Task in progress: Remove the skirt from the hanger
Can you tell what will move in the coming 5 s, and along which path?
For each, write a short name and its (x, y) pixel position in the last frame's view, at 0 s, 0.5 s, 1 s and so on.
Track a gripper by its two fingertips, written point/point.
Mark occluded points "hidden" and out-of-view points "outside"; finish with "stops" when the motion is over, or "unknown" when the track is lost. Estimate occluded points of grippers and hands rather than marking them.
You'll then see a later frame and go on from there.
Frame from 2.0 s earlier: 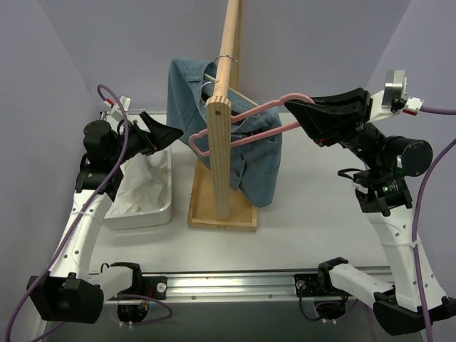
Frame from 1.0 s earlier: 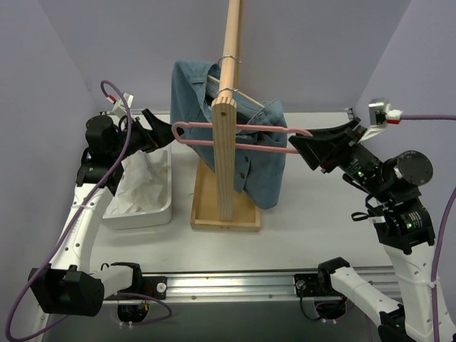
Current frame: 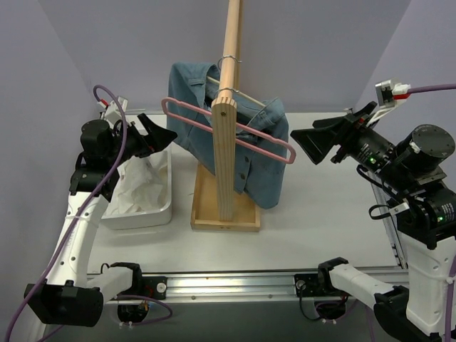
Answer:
cream hanger: (226, 93) (225, 93) (224, 92) (221, 90) (218, 88) (215, 83) (207, 85) (204, 98) (204, 113) (197, 116) (191, 119)
blue denim skirt: (229, 134) (228, 133) (225, 131) (221, 129) (219, 128) (219, 126) (218, 130) (219, 140) (221, 150) (215, 152) (210, 151)
robot's left gripper: (158, 138)/(176, 133) (157, 138)/(175, 133) (157, 138)/(175, 133) (157, 138)/(175, 132) (157, 137)/(174, 132) (158, 137)/(175, 131) (154, 133)/(171, 126) (136, 110)/(156, 104) (147, 72)/(162, 71) (174, 75)/(177, 83) (185, 83)/(187, 91)
robot's right gripper: (292, 126)/(310, 118) (275, 105)/(295, 98) (265, 118)/(277, 111) (258, 121)/(262, 117) (253, 115)/(254, 114) (252, 106)/(253, 105) (241, 94)/(242, 93) (237, 109)/(238, 108) (240, 120)/(240, 119) (232, 121)/(232, 120) (224, 121)/(224, 121)

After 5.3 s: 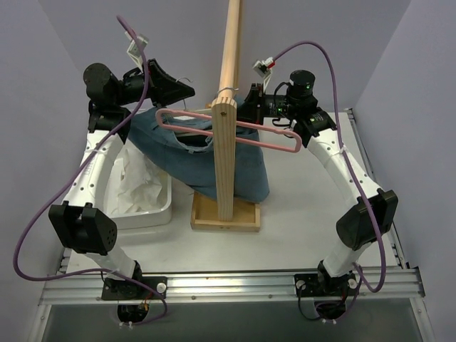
cream hanger: (189, 120) (194, 126) (200, 130) (202, 132) (203, 134) (204, 135) (204, 135) (209, 135) (212, 136) (212, 134) (213, 127)
blue denim skirt: (207, 150) (209, 153) (208, 156) (207, 158) (207, 161) (205, 163) (205, 164) (206, 166) (206, 168) (203, 168) (201, 162)
robot's left gripper: (195, 90)/(195, 91) (202, 95)/(202, 95) (204, 98)/(204, 98) (212, 101)/(212, 101) (214, 105)/(214, 105) (215, 108)/(215, 108) (215, 110)/(215, 110) (215, 107)/(215, 107) (217, 104)/(217, 104) (215, 101)/(216, 101) (215, 95)/(215, 95)
robot's right gripper: (223, 120)/(224, 120) (228, 115)/(236, 111) (257, 101)/(274, 109) (252, 95)/(270, 103) (241, 113)/(260, 117) (249, 119)/(255, 121) (255, 123)/(256, 123) (263, 135)/(264, 135) (267, 141)/(290, 145) (269, 110)/(285, 108) (256, 120)/(267, 117)

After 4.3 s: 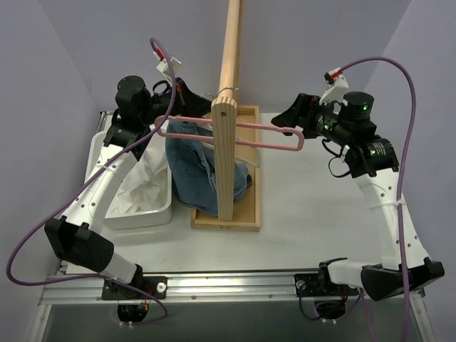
cream hanger: (212, 137) (213, 129) (213, 124) (212, 123) (212, 133) (221, 148) (221, 141) (225, 119) (230, 91) (229, 93) (235, 102)
blue denim skirt: (204, 170) (202, 164) (201, 160) (200, 158) (199, 163) (199, 174) (199, 171) (202, 152) (199, 118) (194, 118) (170, 113)
robot's left gripper: (216, 104)/(216, 104) (215, 95)/(215, 95) (216, 93)/(216, 93) (217, 93)/(217, 93) (214, 105)/(214, 105) (200, 96)/(197, 109) (150, 83)/(161, 80) (152, 112)/(164, 106) (180, 114)/(193, 116) (167, 107)/(182, 108) (140, 94)/(141, 93)
robot's right gripper: (274, 118)/(293, 119) (258, 117)/(271, 114) (247, 132)/(257, 126) (241, 136)/(241, 136) (245, 144)/(245, 144) (250, 151)/(250, 151) (251, 146)/(251, 146) (252, 124)/(252, 124) (257, 106)/(257, 106) (259, 107)/(259, 107) (268, 117)/(268, 117)

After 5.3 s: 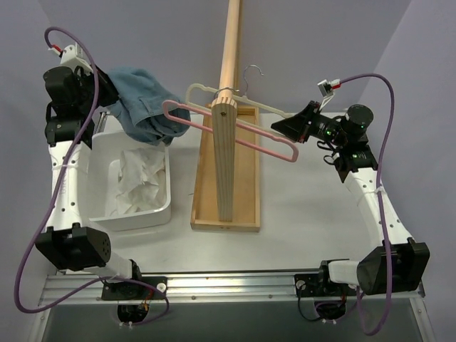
cream hanger: (242, 111) (249, 112) (250, 107) (246, 97) (229, 96) (212, 86) (203, 84) (205, 75) (216, 72) (223, 79) (224, 84)
blue denim skirt: (146, 107) (133, 116) (128, 148) (132, 183) stops
robot's left gripper: (123, 81)/(123, 81) (97, 70)/(98, 70) (110, 113)/(111, 113) (133, 169)/(133, 169) (127, 175)/(143, 163) (114, 160)/(132, 146) (117, 137)/(138, 125) (122, 128)/(144, 119) (123, 127)/(145, 118) (130, 120)/(152, 113) (130, 121)/(153, 115)
robot's right gripper: (273, 124)/(273, 124) (277, 128)/(277, 128) (277, 120)/(277, 120) (273, 110)/(273, 110) (252, 103)/(252, 103) (241, 98)/(241, 98) (237, 95)/(237, 95) (241, 88)/(241, 88) (256, 83)/(256, 83) (262, 94)/(262, 94) (263, 99)/(263, 99)

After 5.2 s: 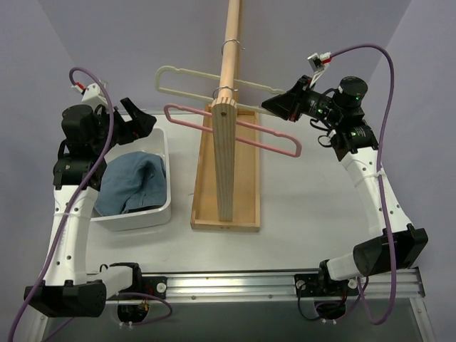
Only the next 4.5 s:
pink hanger: (229, 126) (226, 124) (241, 123) (288, 127) (244, 126) (231, 127) (228, 126) (229, 127) stops
cream hanger: (222, 85) (212, 98) (222, 95) (249, 87) (222, 105) (212, 109) (219, 103) (228, 101) stops
wooden clothes rack: (227, 136) (227, 136) (234, 133) (252, 128) (235, 133) (229, 136) stops
robot's left gripper: (132, 123)/(155, 117) (136, 127)/(158, 121) (143, 135)/(164, 129) (162, 154)/(182, 149) (161, 152)/(182, 146) (154, 151)/(177, 147) (148, 152)/(172, 149) (151, 155)/(174, 152) (153, 158)/(175, 154) (156, 165)/(177, 159)
robot's right gripper: (264, 102)/(264, 102) (265, 117)/(276, 115) (276, 122)/(297, 123) (293, 134)/(314, 140) (277, 128)/(297, 128) (262, 120)/(278, 118) (258, 113)/(267, 112) (266, 103)/(272, 100) (277, 121)/(293, 118) (286, 160)/(307, 161)

